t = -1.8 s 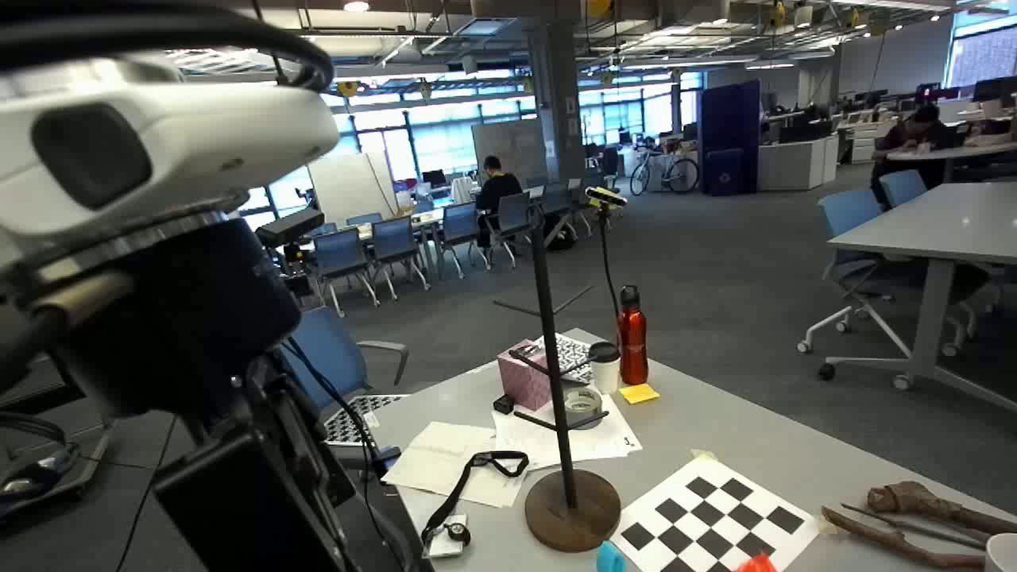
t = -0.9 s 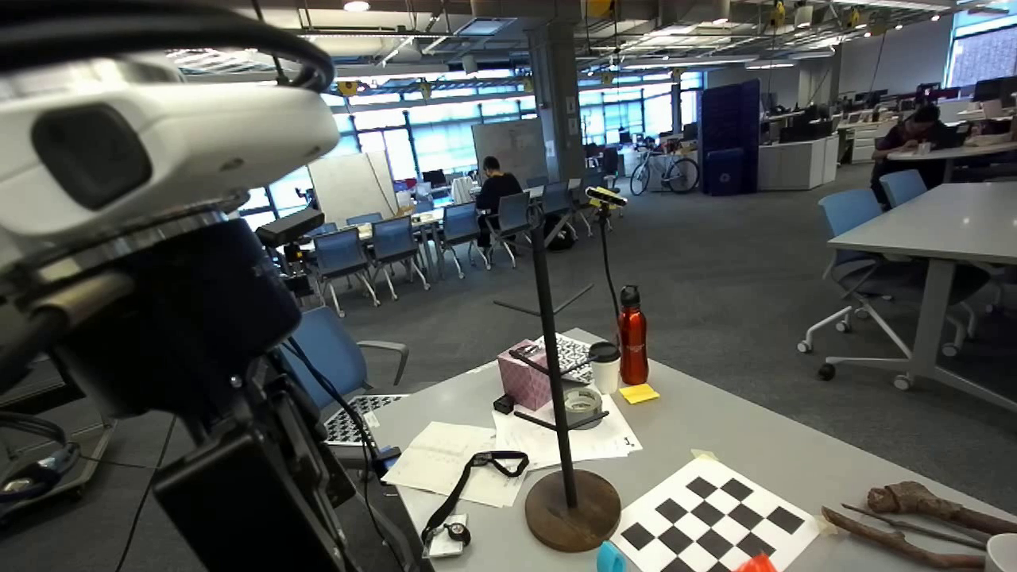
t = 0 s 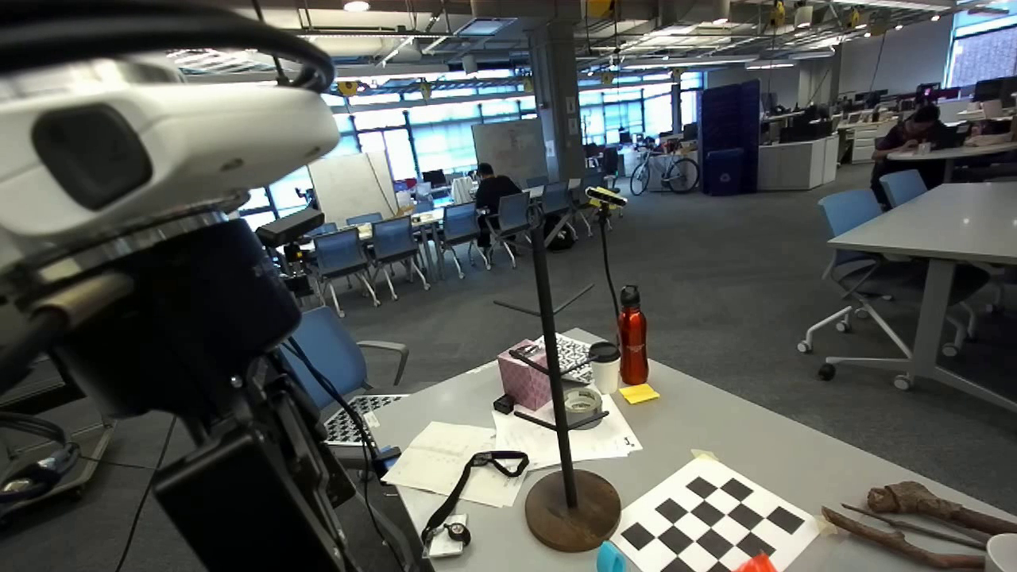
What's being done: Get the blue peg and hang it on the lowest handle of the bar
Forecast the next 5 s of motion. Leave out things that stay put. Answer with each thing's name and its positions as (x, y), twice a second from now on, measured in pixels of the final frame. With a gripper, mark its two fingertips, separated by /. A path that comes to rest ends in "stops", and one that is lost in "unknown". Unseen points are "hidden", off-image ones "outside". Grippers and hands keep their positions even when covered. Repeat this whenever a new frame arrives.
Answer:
gripper: outside/(340, 510) outside/(340, 509) outside/(340, 509) outside/(340, 510) outside/(340, 510) outside/(340, 511) outside/(344, 503) (439, 476)/(416, 421) (455, 472)/(432, 423) (455, 474)/(432, 425) (474, 490)/(448, 440)

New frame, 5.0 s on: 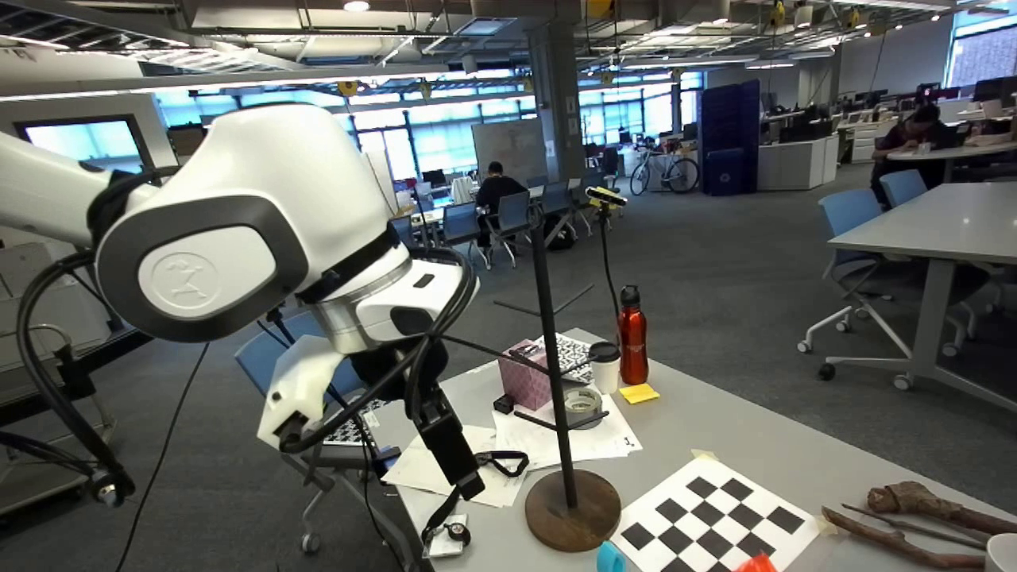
gripper: (474, 490)/(448, 440) (516, 512)/(484, 463) (523, 514)/(490, 465) (531, 548)/(498, 496) outside/(518, 525) outside/(527, 534) outside/(530, 538) outside/(542, 542) outside/(560, 558) outside/(577, 559) outside/(574, 551)

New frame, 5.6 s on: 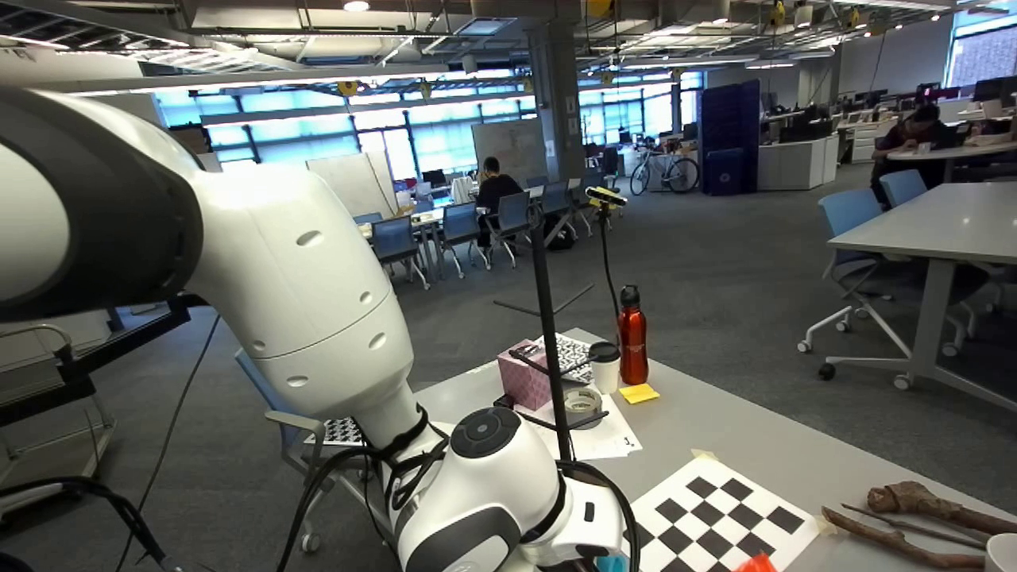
blue peg: (612, 566) (612, 566) (620, 569) (621, 568) (612, 554) (567, 526) (540, 501) (515, 477) (500, 454) (488, 443) (486, 435)
gripper: outside/(576, 568) outside outside outside outside/(599, 570) (572, 549)/(559, 537) (544, 509)/(532, 499) (522, 490)/(509, 481) (506, 472)/(493, 464) (493, 460)/(480, 453) (492, 451)/(480, 444)

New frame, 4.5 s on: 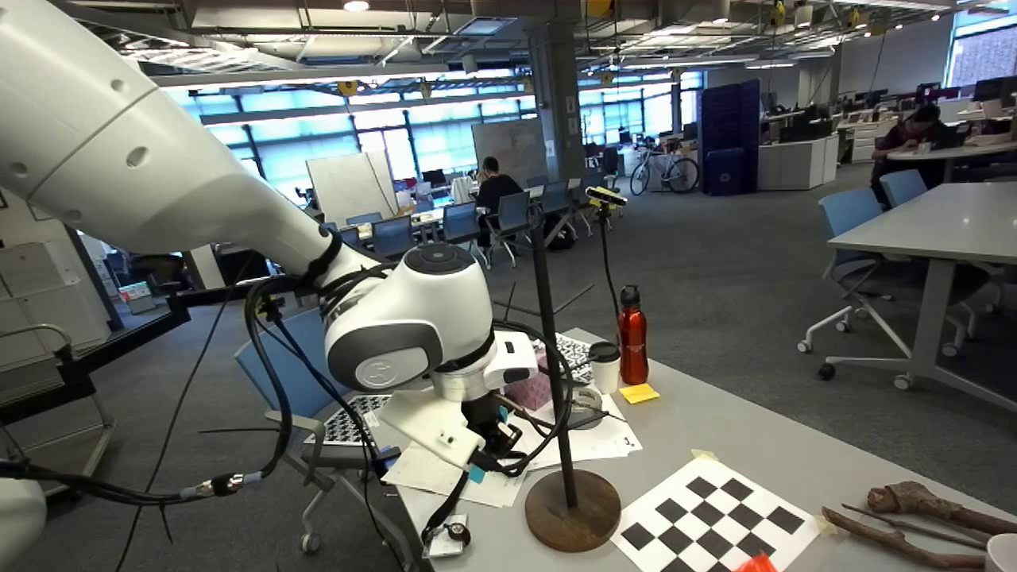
blue peg: (488, 443) (486, 434) (488, 440) (484, 433) (480, 427) (478, 425) (483, 427) (492, 432) (502, 439) (513, 445) (518, 447)
gripper: (493, 461)/(480, 454) (492, 451)/(480, 444) (492, 457)/(480, 450) (486, 447)/(473, 441) (483, 438)/(471, 432) (483, 439)/(470, 434) (489, 440)/(476, 434) (498, 440)/(486, 434) (511, 449)/(499, 443) (519, 454)/(506, 446) (534, 460)/(497, 439)

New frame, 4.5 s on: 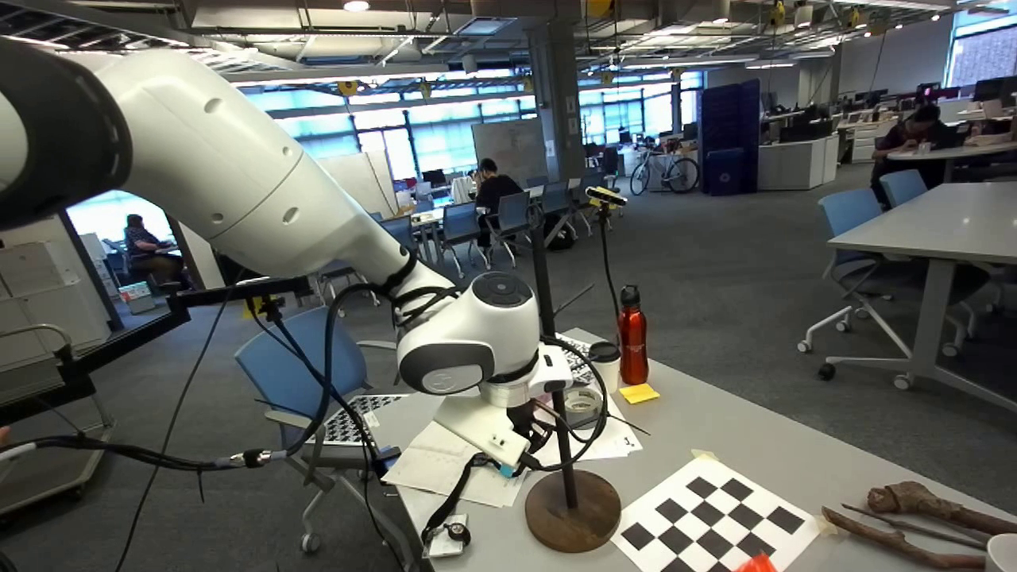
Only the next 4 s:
gripper: (520, 455)/(505, 446) (535, 461)/(496, 438) (542, 462)/(499, 438) (557, 454)/(511, 430) (561, 441)/(514, 418) (555, 432)/(507, 409) (541, 403)/(491, 384) (518, 379)/(470, 364) (509, 373)/(460, 358)

